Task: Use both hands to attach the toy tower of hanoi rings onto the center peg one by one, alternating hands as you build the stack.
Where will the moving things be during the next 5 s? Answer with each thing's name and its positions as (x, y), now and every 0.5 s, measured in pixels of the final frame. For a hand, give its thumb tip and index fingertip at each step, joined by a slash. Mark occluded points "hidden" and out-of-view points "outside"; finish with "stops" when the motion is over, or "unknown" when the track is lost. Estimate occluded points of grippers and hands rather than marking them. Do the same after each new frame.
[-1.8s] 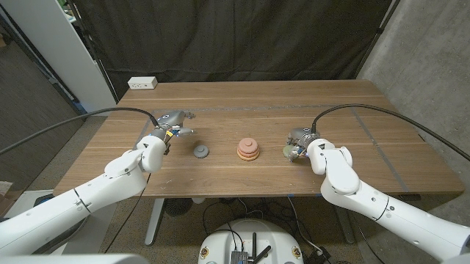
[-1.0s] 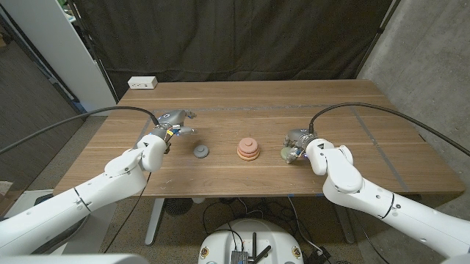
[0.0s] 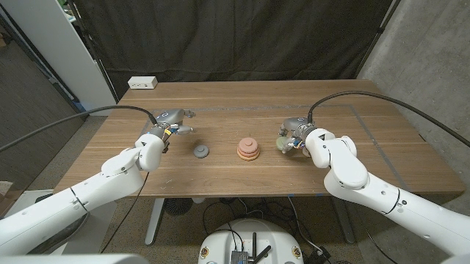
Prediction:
green ring: (283, 143) (281, 138) (272, 132) (265, 131) (259, 131) (253, 131) (251, 134) (249, 137) (248, 140) stops
right robot hand: (283, 152)/(281, 135) (281, 147)/(278, 130) (273, 141)/(269, 124) (267, 140)/(262, 123) (262, 140)/(255, 123) (256, 139)/(249, 123) (254, 142)/(246, 125) (252, 144)/(244, 129) (251, 147)/(243, 132) stops

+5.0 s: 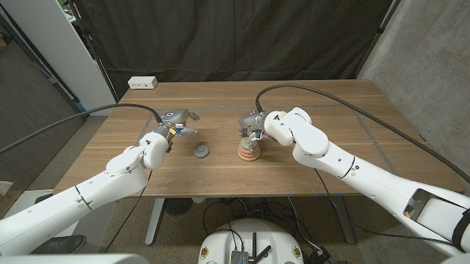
left robot hand: (198, 133)/(198, 119) (198, 131)/(198, 117) (198, 130)/(198, 116) (198, 130)/(198, 115) (198, 129)/(198, 115) (198, 128)/(198, 114) (200, 126)/(199, 112) (203, 125)/(202, 111) stops
right robot hand: (251, 150)/(242, 135) (250, 150)/(242, 136) (251, 149)/(242, 135) (252, 147)/(243, 134) (254, 143)/(246, 130) (259, 136)/(252, 122) (268, 131)/(262, 116) (281, 126)/(276, 110) (290, 124)/(286, 107) (294, 123)/(291, 107) (296, 124)/(294, 107)

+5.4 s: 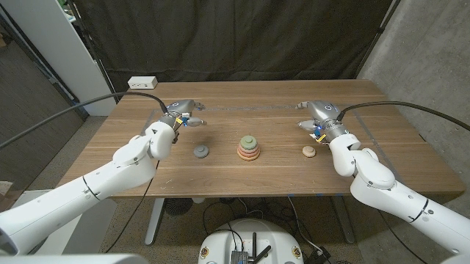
left robot hand: (206, 122)/(204, 108) (206, 123)/(205, 109) (204, 128)/(205, 113) (202, 132)/(204, 117) (201, 137)/(204, 121) (200, 143)/(202, 126) (199, 147)/(199, 130) (198, 150)/(198, 133) (199, 151)/(199, 136) (200, 153)/(201, 138) (201, 154)/(203, 139)

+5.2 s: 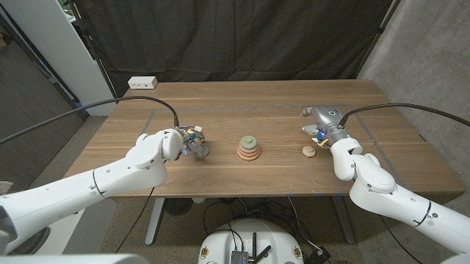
gray ring: (201, 151) (201, 151) (201, 151) (201, 151) (201, 151) (201, 152) (202, 152) (202, 149) (202, 146) (202, 140) (203, 132)
left robot hand: (201, 155)/(203, 140) (202, 157)/(203, 142) (203, 158)/(203, 144) (203, 158)/(203, 145) (202, 159)/(203, 145) (201, 159)/(203, 146) (199, 159)/(204, 146) (199, 156)/(205, 143) (199, 153)/(206, 139) (198, 146)/(206, 133) (198, 138)/(208, 126)

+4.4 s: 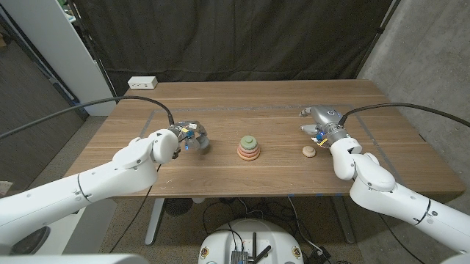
gray ring: (202, 142) (203, 134) (206, 129) (212, 125) (221, 124) (231, 126) (238, 129) (243, 131) (248, 133) (251, 137) (251, 138)
left robot hand: (198, 148)/(206, 136) (198, 140)/(207, 127) (201, 134)/(211, 122) (206, 130)/(217, 119) (215, 130)/(227, 118) (224, 130)/(238, 119) (231, 133)/(246, 122) (236, 134)/(251, 125) (240, 136)/(256, 128) (243, 139)/(258, 132) (244, 140)/(259, 133)
right robot hand: (300, 128)/(300, 115) (301, 128)/(301, 116) (300, 128)/(300, 116) (300, 128)/(300, 115) (301, 129)/(301, 116) (303, 130)/(303, 117) (303, 130)/(304, 117) (305, 131)/(306, 118) (307, 131)/(308, 118) (309, 132)/(310, 118) (310, 132)/(311, 119)

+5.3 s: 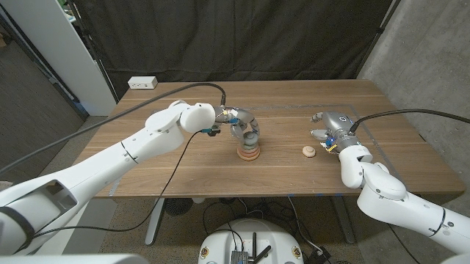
left robot hand: (243, 140)/(258, 133) (242, 139)/(257, 132) (242, 139)/(257, 133) (242, 140)/(257, 133) (242, 142)/(256, 134) (243, 142)/(256, 134) (243, 142)/(256, 132) (240, 142)/(252, 129) (230, 138)/(240, 122) (220, 133)/(225, 117) (212, 130)/(215, 113)

